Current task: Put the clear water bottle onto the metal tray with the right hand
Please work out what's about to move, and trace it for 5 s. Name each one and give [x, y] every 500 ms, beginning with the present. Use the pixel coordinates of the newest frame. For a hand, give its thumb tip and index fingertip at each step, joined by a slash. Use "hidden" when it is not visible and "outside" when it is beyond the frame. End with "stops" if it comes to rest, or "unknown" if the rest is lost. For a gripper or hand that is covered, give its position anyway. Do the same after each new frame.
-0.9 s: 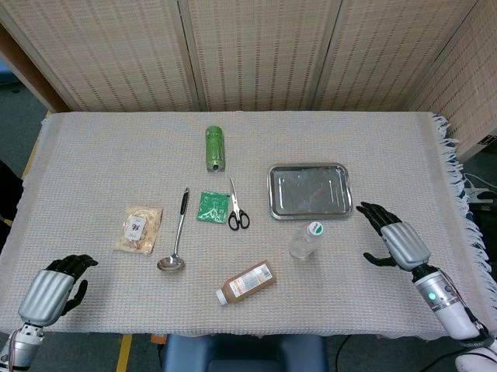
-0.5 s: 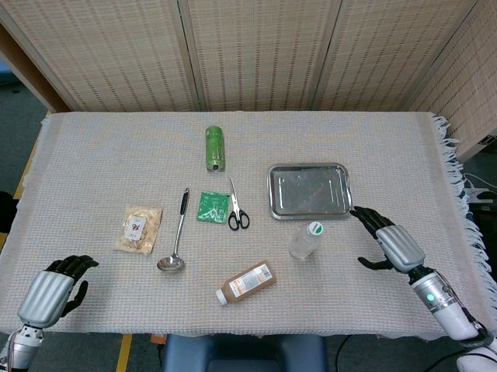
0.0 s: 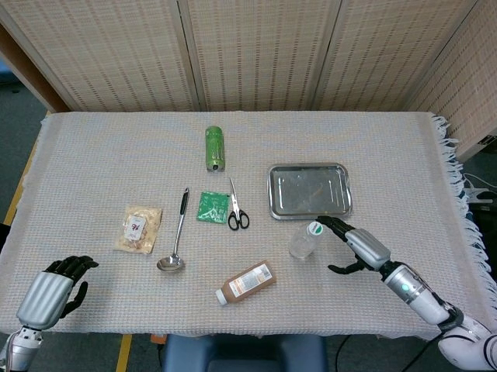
clear water bottle: [305, 241] [300, 237] [307, 228] [321, 209] [322, 202] [332, 193] [330, 195] [323, 207] [302, 224] [307, 216] [320, 207]
right hand: [328, 267]/[315, 220] [295, 250]/[287, 224] [301, 242]/[295, 218] [316, 222]/[310, 197] [316, 215]/[311, 191] [326, 206]/[322, 181] [335, 210]/[327, 181] [315, 220]/[312, 197] [294, 241]/[288, 215] [299, 232]/[294, 206] [312, 221]/[309, 196]

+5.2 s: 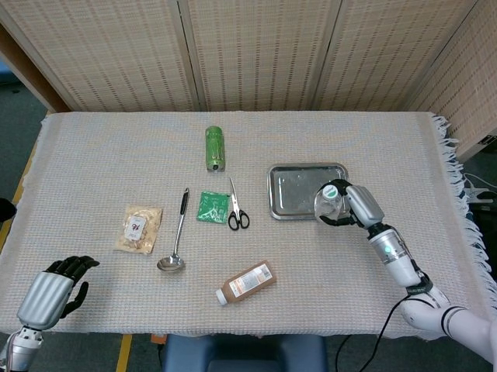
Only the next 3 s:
clear water bottle: [328, 203] [321, 191] [317, 179] [316, 178] [317, 181] [319, 181] [322, 179]
right hand: [319, 216]/[318, 191] [311, 203]/[311, 178] [308, 189]/[312, 164] [308, 186]/[313, 161] [309, 189]/[311, 163] [318, 192]/[318, 156] [328, 191]/[331, 147]

